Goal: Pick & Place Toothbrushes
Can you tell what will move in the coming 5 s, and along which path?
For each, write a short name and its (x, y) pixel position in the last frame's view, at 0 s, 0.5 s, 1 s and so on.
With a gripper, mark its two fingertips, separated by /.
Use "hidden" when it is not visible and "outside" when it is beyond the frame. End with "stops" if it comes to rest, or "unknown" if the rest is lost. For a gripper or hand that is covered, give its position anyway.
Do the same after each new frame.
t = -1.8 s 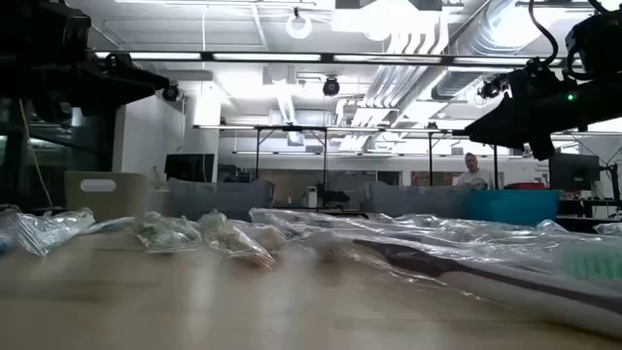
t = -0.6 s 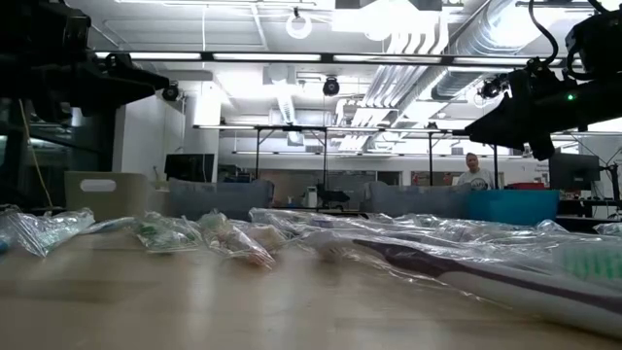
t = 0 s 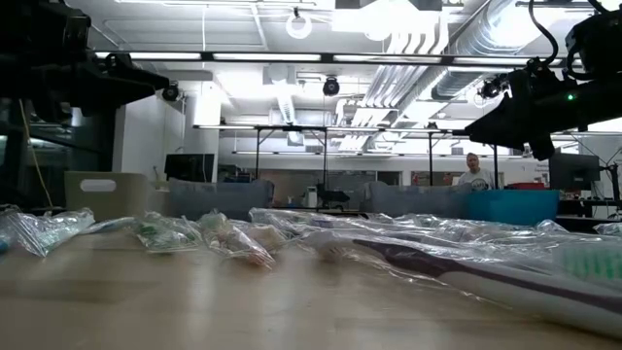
wrapped orange toothbrush: (483, 230) (483, 230) (483, 230) (483, 230) (483, 230) (483, 230) (483, 230) (483, 230) (498, 231) (514, 232) (515, 233)
robot's right gripper: (465, 133)/(470, 139) (465, 133)/(470, 139) (465, 131)/(470, 141) (459, 91)/(462, 104) (441, 119)/(449, 130) (471, 178)/(482, 189) (456, 188)/(468, 192) (451, 216)/(462, 215) (473, 220)/(484, 220) (530, 225)/(540, 224) (523, 227)/(532, 225)

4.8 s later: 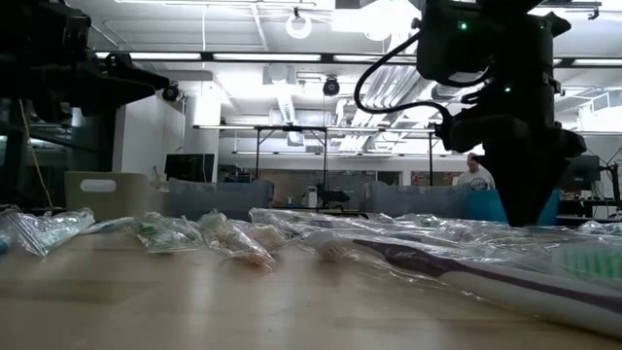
wrapped orange toothbrush: (515, 232) (514, 233) (517, 224) (534, 177) (533, 152) (511, 156) (492, 159) (494, 177) hidden hidden hidden
robot's right gripper: (520, 225)/(530, 224) (532, 244)/(541, 240) (540, 249)/(541, 248) (565, 180)/(566, 179) (556, 150)/(558, 150) (545, 159)/(546, 159) (517, 164)/(518, 163) (521, 182)/(522, 182) (529, 197)/(530, 196) (530, 199)/(537, 193) (539, 193)/(550, 184)

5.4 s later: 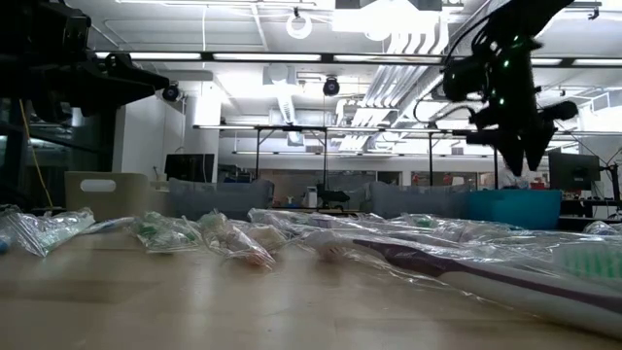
robot's right gripper: (522, 173)/(535, 168) (480, 160)/(492, 162) (435, 139)/(445, 146) (418, 194)/(426, 198) (403, 209)/(416, 214) (403, 218)/(416, 221) (413, 228)/(426, 229) (422, 230)/(432, 229) (414, 228)/(424, 227) (415, 239)/(424, 237) (419, 234)/(420, 234)

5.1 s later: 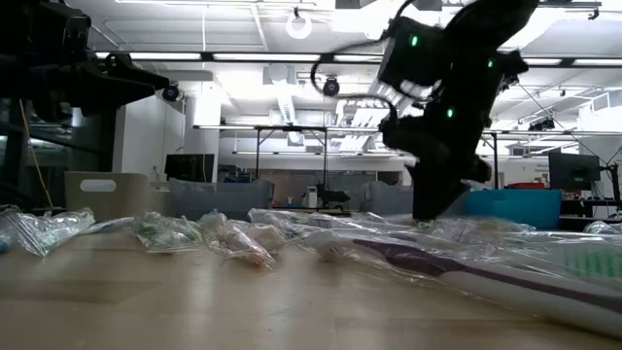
wrapped pale toothbrush: (443, 226) (452, 153) (471, 143) (484, 164) (502, 177) (505, 179) (509, 181) (511, 183) stops
robot's right gripper: (418, 226)/(419, 226) (439, 156)/(440, 156) (464, 143)/(465, 143) (482, 165)/(483, 165) (497, 179)/(497, 178) (502, 185)/(503, 185) (498, 190)/(498, 190) (496, 190)/(497, 189) (495, 191)/(497, 188) stops

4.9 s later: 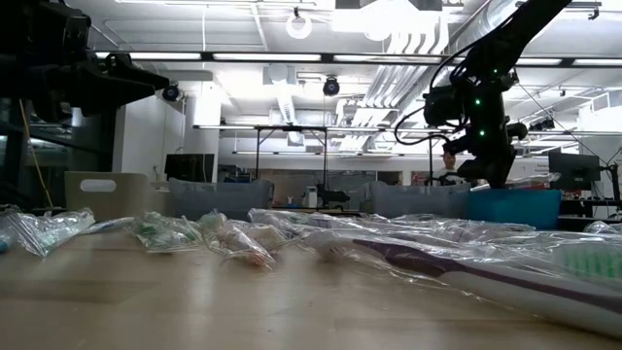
robot's right gripper: (500, 190)/(502, 187) (496, 190)/(503, 180) (517, 182)/(527, 176) (537, 180)/(537, 180) (547, 186)/(548, 186) (523, 176)/(523, 176) (455, 159)/(465, 160) (452, 155)/(462, 157) (465, 159)/(473, 158) (480, 150)/(488, 151) (471, 139)/(477, 142)

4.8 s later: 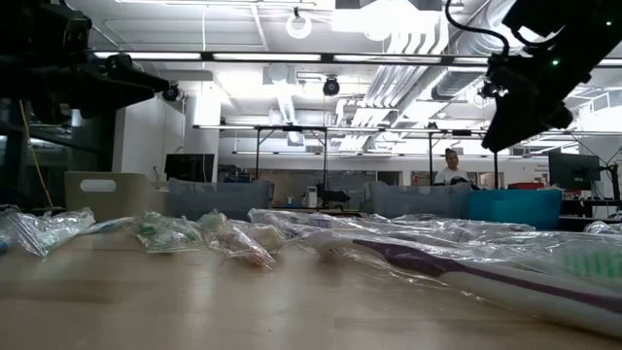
wrapped red and white toothbrush: (236, 241) (236, 241) (236, 241) (236, 241) (236, 241) (237, 241) (239, 241) (242, 242) (244, 243) (216, 242) (213, 190)
robot's left gripper: (166, 92)/(151, 100) (168, 98)/(154, 102) (192, 127)/(162, 135) (222, 177)/(174, 180) (250, 197)/(201, 209) (237, 225)/(198, 232) (239, 221)/(208, 227) (248, 216)/(217, 223) (240, 233)/(213, 239) (206, 234)/(205, 234) (216, 176)/(216, 176)
robot's right gripper: (482, 147)/(490, 150) (460, 132)/(462, 137) stops

